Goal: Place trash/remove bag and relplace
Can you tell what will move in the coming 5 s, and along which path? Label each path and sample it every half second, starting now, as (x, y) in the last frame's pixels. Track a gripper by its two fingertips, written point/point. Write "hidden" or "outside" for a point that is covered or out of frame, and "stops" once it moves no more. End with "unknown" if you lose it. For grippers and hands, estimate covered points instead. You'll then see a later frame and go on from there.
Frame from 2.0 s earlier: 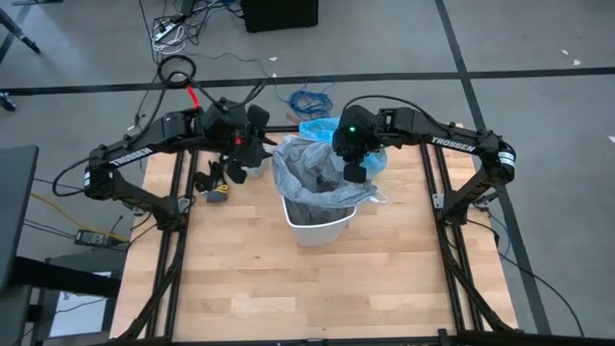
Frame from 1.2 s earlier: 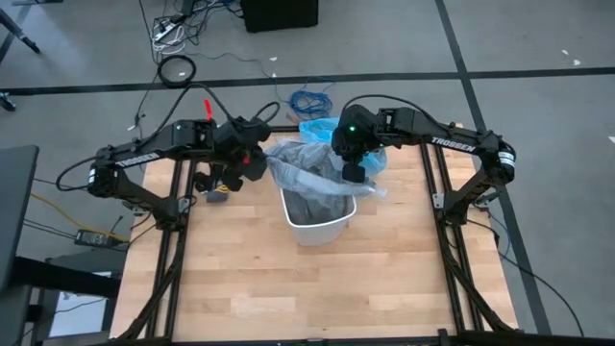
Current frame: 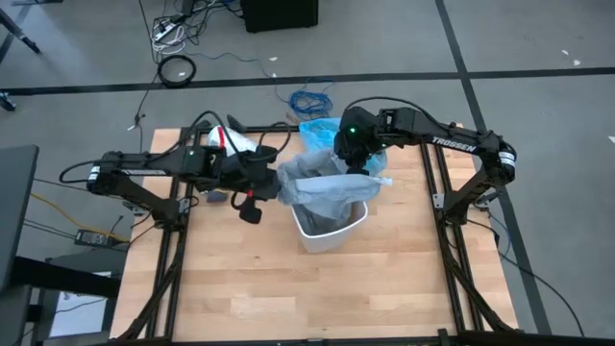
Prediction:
robot's left gripper: (283, 188)/(283, 190) (275, 189)/(275, 191) (276, 187)/(275, 190) (275, 199)/(275, 201) (273, 195)/(273, 198) (283, 177)/(283, 180) (288, 176)/(286, 187) (290, 178)/(288, 192) (293, 192)/(291, 203) (295, 201)/(294, 201) (296, 211)/(296, 211)
robot's right gripper: (340, 162)/(340, 160) (348, 157)/(349, 151) (358, 143)/(359, 132) (348, 182)/(346, 165) (354, 197)/(350, 180) (353, 198)/(350, 181) (354, 198)/(351, 182) (354, 198)/(351, 182) (354, 197)/(351, 182) (361, 203)/(359, 198) (364, 205)/(364, 205)

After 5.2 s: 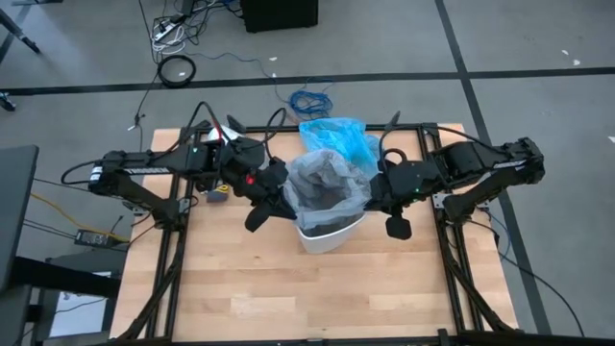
grey trash bag: (326, 190) (325, 192) (323, 194) (320, 196) (317, 191) (316, 185) stops
white plastic bin: (326, 210) (326, 210) (325, 209) (323, 208) (321, 199) (319, 192) stops
robot's left gripper: (296, 218)/(296, 218) (295, 229)/(295, 230) (294, 235)/(294, 235) (295, 241)/(295, 242) (303, 233)/(303, 234) (298, 220)/(299, 221) (300, 223)/(300, 223) (303, 230)/(303, 233) (303, 236)/(303, 244) (241, 171)/(242, 178) (174, 139)/(174, 145)
robot's right gripper: (365, 209)/(365, 209) (368, 217)/(368, 217) (358, 229)/(358, 229) (354, 228)/(354, 228) (361, 212)/(361, 212) (359, 215)/(359, 215) (358, 215)/(358, 215) (359, 227)/(360, 222) (348, 246)/(350, 221) (388, 217)/(385, 191) (452, 159)/(447, 136)

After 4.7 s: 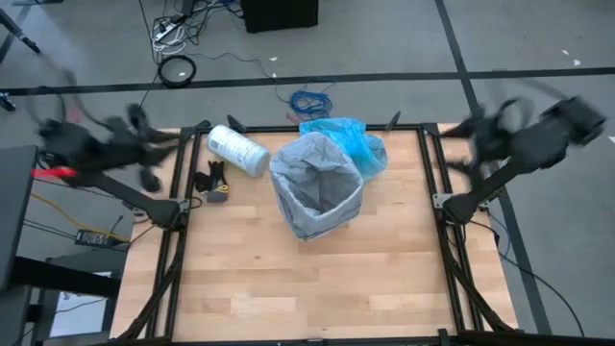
robot's left gripper: (192, 137)/(193, 143) (189, 154)/(190, 160) (221, 185)/(222, 189) (234, 201)/(234, 205) (237, 202)/(238, 207) (237, 202)/(238, 206) (148, 279)/(141, 279) stops
robot's right gripper: (428, 169)/(430, 145) (441, 178)/(433, 157) (429, 203)/(418, 183) (398, 213)/(394, 195) (392, 211)/(391, 193) stops

